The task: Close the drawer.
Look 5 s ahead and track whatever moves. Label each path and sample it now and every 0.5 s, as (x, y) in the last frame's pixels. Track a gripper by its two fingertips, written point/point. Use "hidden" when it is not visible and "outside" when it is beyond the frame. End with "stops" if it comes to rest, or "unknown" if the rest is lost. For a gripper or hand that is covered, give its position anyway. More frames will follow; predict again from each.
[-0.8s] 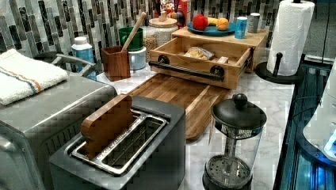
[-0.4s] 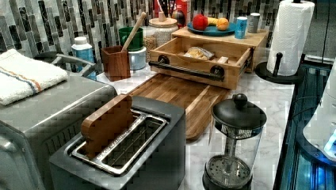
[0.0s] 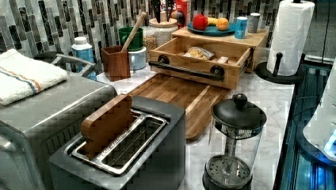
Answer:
wooden drawer with black handle: (202, 61) (202, 61) (202, 61) (202, 61) (202, 61) (202, 61) (202, 61) (206, 57) (212, 51) (216, 48) (218, 46)
black robot gripper: (159, 23)/(169, 22) (161, 37)/(180, 31) (166, 47)/(173, 44) (163, 60)/(167, 58) (173, 75)/(174, 73) (179, 82)/(180, 80) (181, 81)/(182, 79) (186, 77)/(187, 75) (194, 70)/(195, 68) (199, 65)/(200, 63) (201, 62)/(202, 60)

